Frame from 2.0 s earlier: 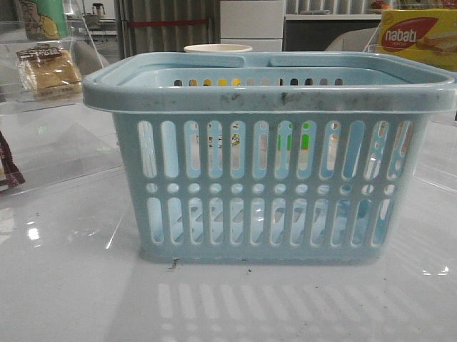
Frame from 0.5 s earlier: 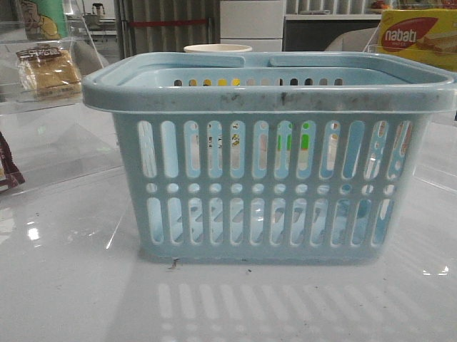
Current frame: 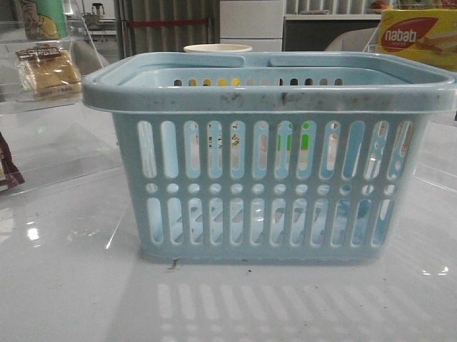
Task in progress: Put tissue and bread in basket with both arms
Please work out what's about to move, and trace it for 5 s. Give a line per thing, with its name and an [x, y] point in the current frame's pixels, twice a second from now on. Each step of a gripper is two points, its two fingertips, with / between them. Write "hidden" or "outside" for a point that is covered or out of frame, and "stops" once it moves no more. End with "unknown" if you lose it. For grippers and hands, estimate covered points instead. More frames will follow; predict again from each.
black tissue pack: hidden hidden hidden hidden hidden hidden hidden hidden hidden [278, 65] [296, 188]

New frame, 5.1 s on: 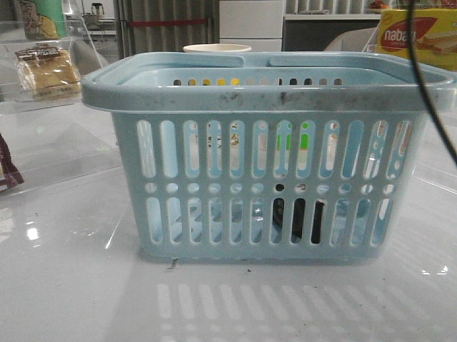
bread in clear wrapper: [49, 71] [49, 71] [49, 71] [49, 71] [49, 71] [50, 71] [52, 71] [69, 68] [162, 49] [255, 30] [237, 141]
left gripper: outside outside outside outside outside outside outside [64, 70]/[83, 46] [151, 42]/[167, 24] [239, 14]/[251, 3] [241, 114]/[257, 98]

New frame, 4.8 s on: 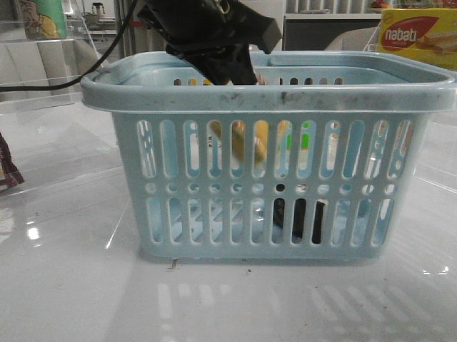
bread in clear wrapper: [246, 127] [226, 158] [214, 178] stops

